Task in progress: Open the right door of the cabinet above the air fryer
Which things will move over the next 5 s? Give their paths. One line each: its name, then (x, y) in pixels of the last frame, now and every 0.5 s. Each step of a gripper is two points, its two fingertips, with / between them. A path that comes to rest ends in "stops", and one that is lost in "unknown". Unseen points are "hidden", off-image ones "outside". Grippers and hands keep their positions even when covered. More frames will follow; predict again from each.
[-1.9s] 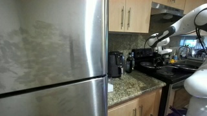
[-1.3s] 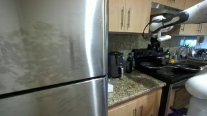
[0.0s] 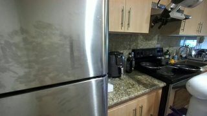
light wooden cabinet door: (138, 16) (138, 16) (138, 16) (138, 16) (138, 16) (138, 16) (139, 16) (140, 16) (140, 16) (142, 16) (143, 16)
gripper: (158, 28)/(152, 27) (148, 24)/(142, 21) (139, 22)/(133, 19) (134, 22)/(127, 20) (133, 27)/(128, 26) (129, 26)/(128, 26) (130, 26)/(130, 26) (134, 25)/(134, 25) (134, 25)/(134, 25) (137, 25)/(137, 25) (141, 24)/(140, 24)

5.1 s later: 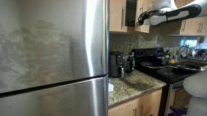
light wooden cabinet door: (143, 16) (146, 16) (152, 15) (158, 15) (157, 15) (157, 15) (157, 15) (157, 15) (157, 15) (157, 15) (159, 15)
gripper: (141, 24)/(140, 24) (143, 24)/(143, 24) (156, 23)/(156, 23) (170, 22)/(169, 22) (176, 23)/(175, 23) (195, 22)/(194, 22) (184, 38)/(176, 37) (169, 39)/(158, 37) (158, 18)/(149, 17) (146, 15)/(138, 15) (163, 10)/(154, 11)

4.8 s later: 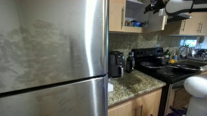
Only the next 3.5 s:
light wooden cabinet door: (157, 15) (161, 15) (165, 15) (164, 15) stops
gripper: (153, 12)/(145, 12) (173, 11)/(163, 11) (189, 13)/(177, 13) outside/(198, 14) (205, 23)/(192, 22) (195, 26)/(183, 24) (176, 12)/(167, 9) (174, 2)/outside

